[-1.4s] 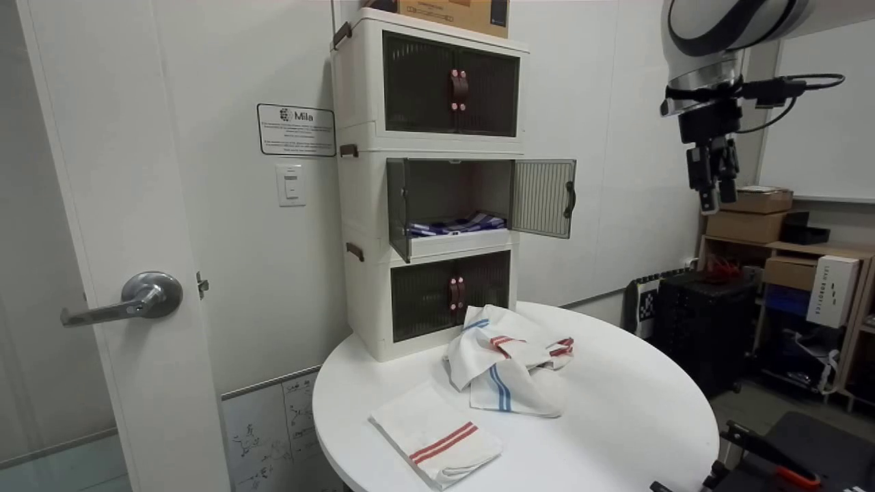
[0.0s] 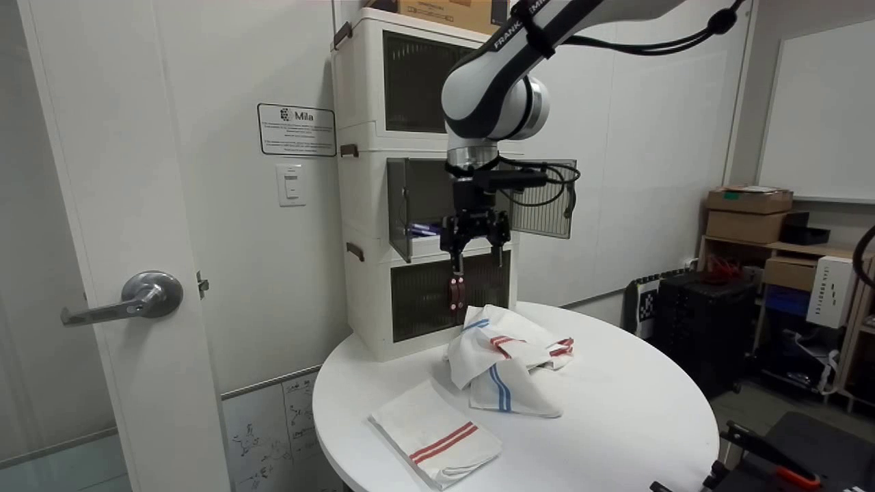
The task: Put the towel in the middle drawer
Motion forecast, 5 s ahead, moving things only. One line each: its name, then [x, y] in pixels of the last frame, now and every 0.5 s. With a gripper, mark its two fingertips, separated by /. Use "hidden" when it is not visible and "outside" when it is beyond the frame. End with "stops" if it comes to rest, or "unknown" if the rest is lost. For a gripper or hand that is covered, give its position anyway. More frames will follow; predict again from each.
gripper: [496, 266]/[461, 275] [482, 296]/[447, 307] [486, 322]/[451, 334] [486, 326]/[451, 338] [459, 382]/[422, 402] [455, 414]/[416, 435] [458, 426]/[419, 446] [440, 434]/[422, 444] [430, 436]/[426, 439] [435, 438]/[430, 440] [452, 420]/[448, 421]

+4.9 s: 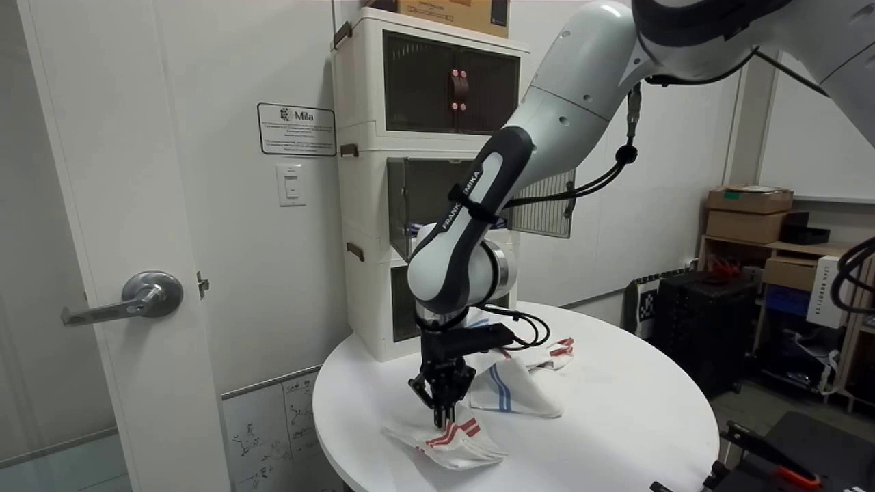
white towel with red stripes: [444, 437] [461, 390] [475, 340] [469, 283] [461, 239] [461, 212] [458, 204] [456, 209] [453, 219] [449, 218] [444, 221]
gripper: [447, 427]/[442, 428] [463, 389]/[458, 390] [477, 327]/[473, 327] [471, 276]/[468, 276] [461, 227]/[457, 227] [462, 202]/[459, 202] [457, 195]/[454, 194] [457, 200]/[454, 199] [454, 211]/[450, 211] [447, 210]/[444, 210] [441, 211]/[438, 211]

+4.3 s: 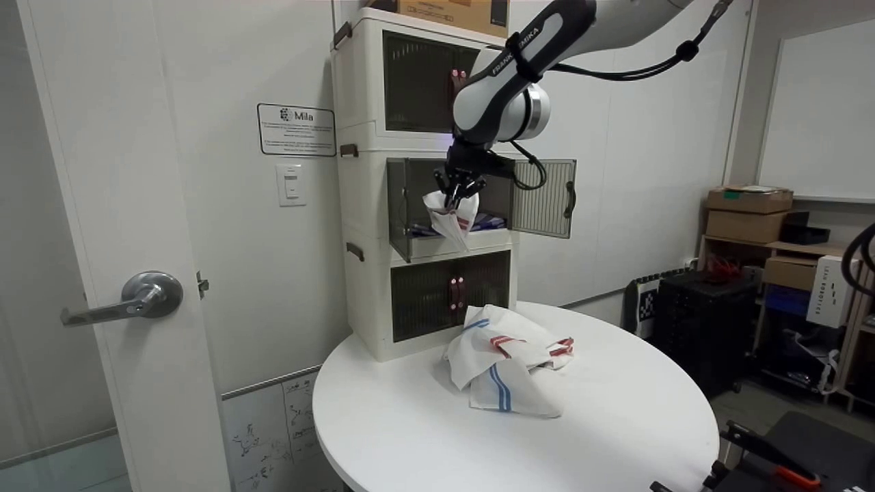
white towel with red stripes: [451, 217] [446, 220] [442, 223] [442, 232] [442, 241] stops
gripper: [451, 209]/[448, 209] [443, 212]/[440, 211] [437, 209]/[434, 208] [435, 208]/[432, 208] [436, 215]/[421, 214] [444, 214]/[413, 211] [456, 214]/[424, 212] [462, 227]/[429, 228] [468, 242]/[440, 252] [457, 235]/[436, 250] [451, 238]/[432, 254]

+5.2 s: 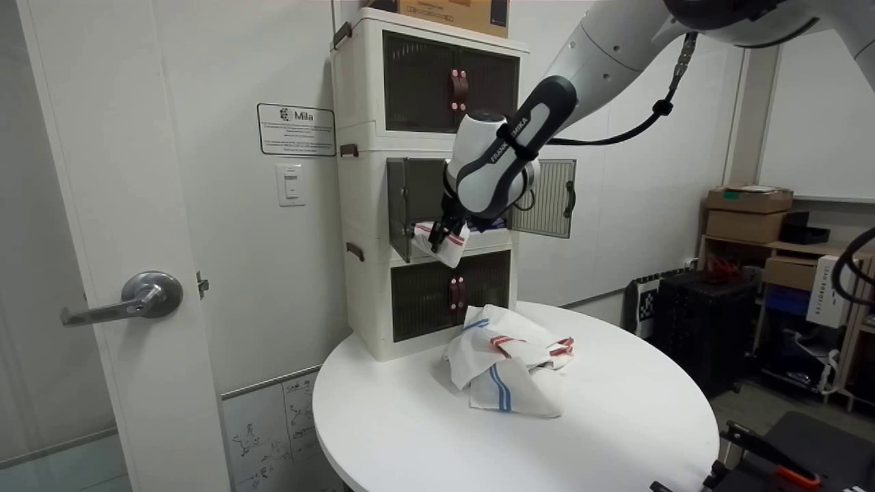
gripper: [454, 235]/[435, 251] [456, 236]/[434, 252] [450, 242]/[435, 251] [444, 245]/[443, 246] [447, 234]/[445, 235] [440, 240]/[426, 247] [447, 241]/[425, 256] [448, 227]/[428, 245] [437, 239]/[418, 259] [437, 241]/[425, 253] [430, 249]/[429, 250]

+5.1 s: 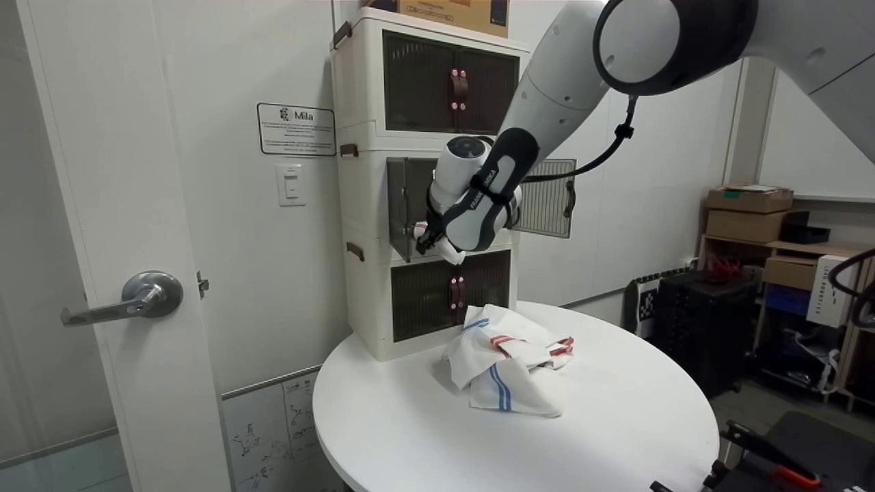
white towel with red stripes: [443, 239] [449, 224] [448, 225] [445, 227] [445, 229] [447, 231] [450, 232] [453, 232] [453, 232] [452, 227] [448, 218]
gripper: [430, 248]/[430, 248] [434, 223]/[432, 223] [431, 205]/[429, 205] [423, 192]/[421, 192] [421, 204]/[406, 206] [440, 216]/[413, 224] [454, 222]/[433, 237] [460, 223]/[444, 242] [455, 231]/[446, 241] [440, 229]/[440, 230] [437, 195]/[436, 195]

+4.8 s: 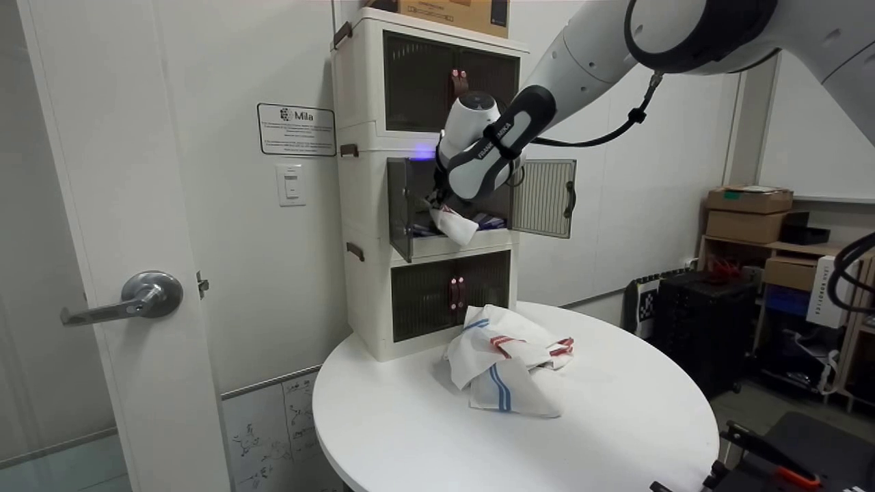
white towel with red stripes: [451, 220] [444, 216] [437, 212] [431, 218] stops
gripper: [437, 209]/[436, 210] [433, 192]/[432, 192] [423, 193]/[422, 193] [409, 213]/[402, 214] [418, 209]/[395, 211] [429, 204]/[399, 207] [463, 198]/[435, 205] [480, 201]/[451, 209] [509, 205]/[478, 210] [517, 204]/[481, 203] [534, 209]/[496, 207]

